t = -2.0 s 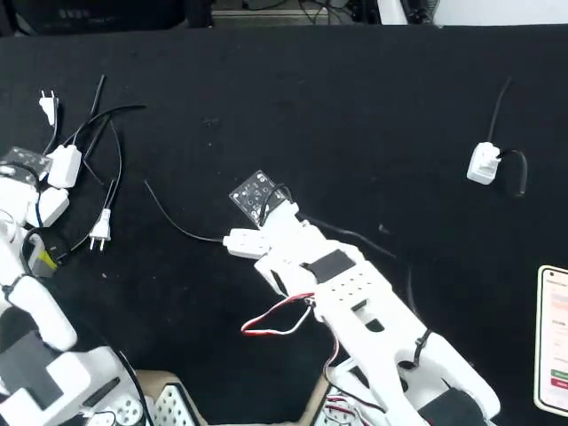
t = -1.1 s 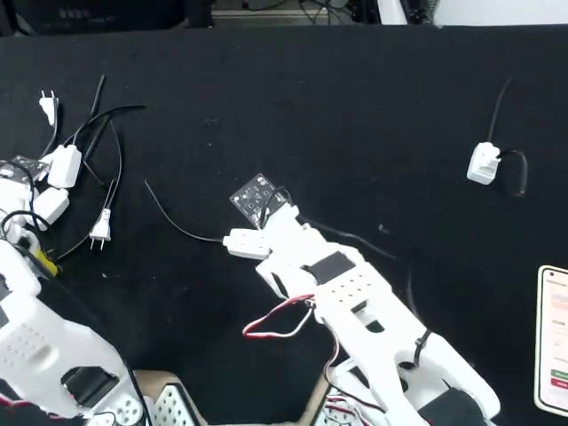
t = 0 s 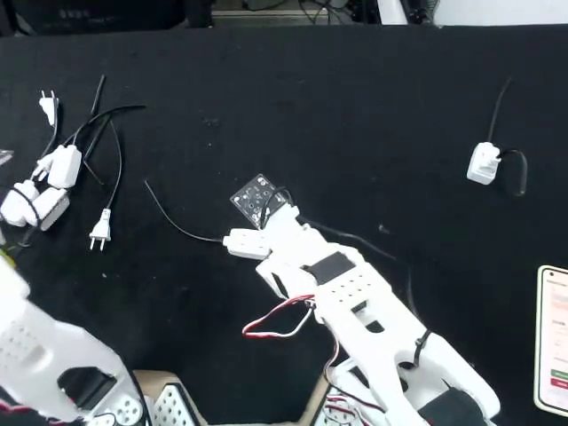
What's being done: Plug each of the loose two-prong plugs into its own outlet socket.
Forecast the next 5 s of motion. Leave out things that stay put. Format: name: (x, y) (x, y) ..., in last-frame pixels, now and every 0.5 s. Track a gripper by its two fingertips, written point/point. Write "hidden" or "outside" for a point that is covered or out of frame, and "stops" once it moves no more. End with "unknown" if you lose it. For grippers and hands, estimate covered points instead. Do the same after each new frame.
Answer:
left gripper: (12, 264)/(4, 268) outside (217, 238)/(206, 238) (252, 261)/(242, 259) (256, 272)/(239, 264) (215, 258)/(192, 253) (171, 252)/(148, 252) (142, 243)/(120, 250) (99, 238)/(80, 251) stops
right gripper: (262, 257)/(272, 235) (269, 252)/(281, 233) (284, 242)/(299, 229) (319, 218)/(340, 218) (330, 207)/(356, 213) (315, 212)/(341, 214) (292, 232)/(312, 224) (271, 279)/(273, 257) (262, 290)/(255, 270) (262, 291)/(251, 276) (258, 288)/(250, 276)

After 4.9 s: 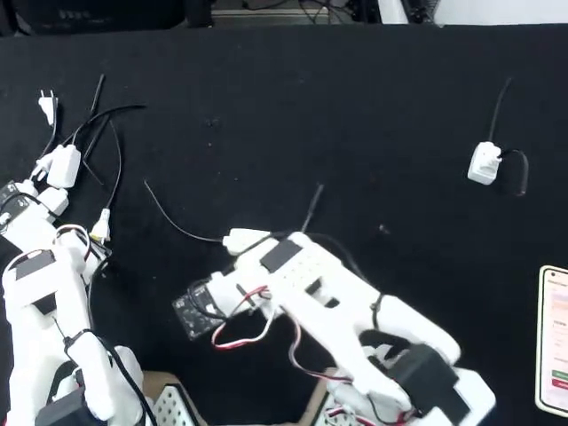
left gripper: (99, 238)/(80, 251) (99, 238)/(80, 251) (99, 238)/(80, 251) (99, 238)/(80, 251) (99, 238)/(80, 251) (100, 238)/(81, 251) (120, 233)/(99, 240) (148, 226)/(122, 234) (164, 226)/(137, 238) (173, 230)/(150, 244) (180, 234)/(160, 249)
right gripper: (260, 288)/(251, 277) (244, 287)/(239, 274) (236, 282)/(234, 268) (230, 284)/(230, 271) (227, 288)/(227, 274) (227, 281)/(229, 268) (220, 272)/(225, 260) (208, 263)/(215, 252) (201, 263)/(208, 252) (196, 269)/(203, 258) (193, 275)/(199, 263)

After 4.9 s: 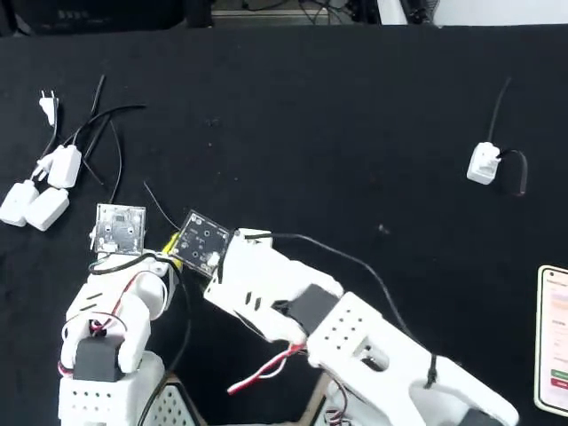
left gripper: (180, 233)/(160, 248) (180, 236)/(160, 250) (179, 239)/(164, 251) (185, 243)/(173, 254) (186, 242)/(177, 254) (185, 239)/(176, 251) (180, 235)/(166, 247) (158, 225)/(135, 233) (160, 225)/(137, 229) (165, 227)/(143, 230) (165, 243)/(142, 245)
right gripper: (193, 274)/(199, 263) (193, 277)/(199, 265) (188, 282)/(194, 271) (188, 279)/(194, 268) (189, 278)/(195, 266) (190, 277)/(196, 265) (196, 272)/(203, 261) (223, 254)/(231, 244) (244, 236)/(252, 226) (260, 227)/(266, 215) (258, 217)/(262, 205)

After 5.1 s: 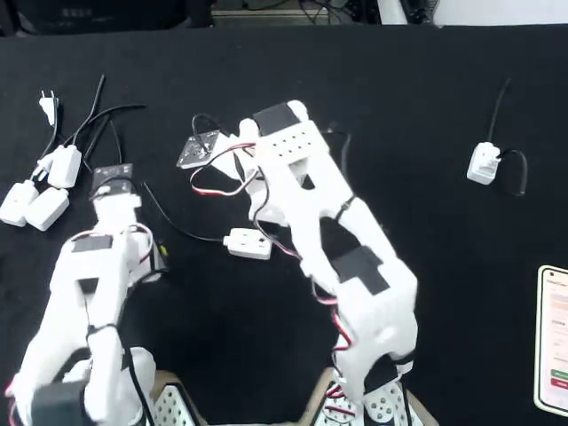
white outlet socket with black cord: (248, 243) (248, 243) (248, 243) (254, 242) (262, 240) (265, 240) (280, 246) (293, 248) stops
left gripper: (164, 247)/(142, 249) (166, 239)/(144, 241) (168, 230)/(146, 232) (199, 234)/(178, 233) (250, 245)/(230, 239) (249, 225)/(230, 219) (258, 235)/(239, 229) (257, 234)/(238, 227) (194, 256)/(173, 253) (174, 266)/(154, 266) (173, 267)/(153, 267)
right gripper: (257, 215)/(261, 203) (274, 223)/(279, 212) (292, 232)/(296, 220) (325, 244)/(330, 232) (369, 258)/(374, 246) (387, 264)/(393, 252) (388, 264)/(393, 252) (388, 264)/(393, 252) (355, 242)/(358, 230) (334, 237)/(336, 225) (325, 237)/(326, 224)

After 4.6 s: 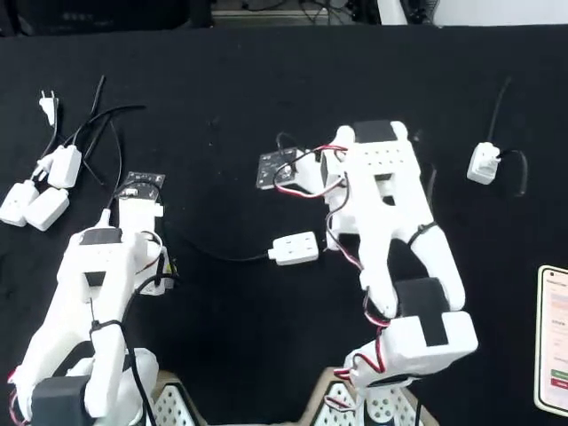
white outlet socket with black cord: (295, 248) (292, 249) (290, 250) (288, 252) (284, 254) (279, 256) stops
right gripper: (331, 237)/(333, 225) (323, 237)/(324, 224) (315, 236)/(315, 224) (309, 236)/(308, 224) (308, 238)/(308, 225) (307, 239)/(307, 227) (313, 254)/(315, 242) (323, 275)/(326, 263) (326, 278)/(329, 266) (327, 268)/(331, 256) (331, 267)/(336, 255)

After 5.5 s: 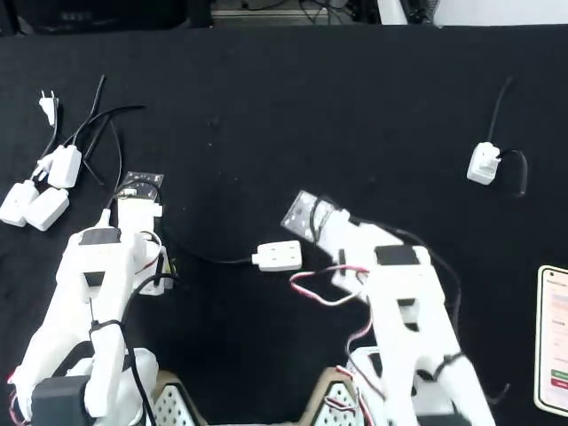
left gripper: (173, 267)/(153, 267) (169, 266)/(148, 267) (168, 266)/(147, 267) (168, 266)/(147, 267) (165, 258)/(144, 260) (162, 248)/(140, 251) (168, 244)/(148, 251) (176, 245)/(157, 255) stops
right gripper: (335, 267)/(341, 256) (305, 287)/(311, 275) (303, 282)/(309, 271) (300, 280)/(306, 268) (268, 281)/(274, 269) (229, 282)/(235, 270) (201, 281)/(207, 270) (186, 283)/(192, 271) stops

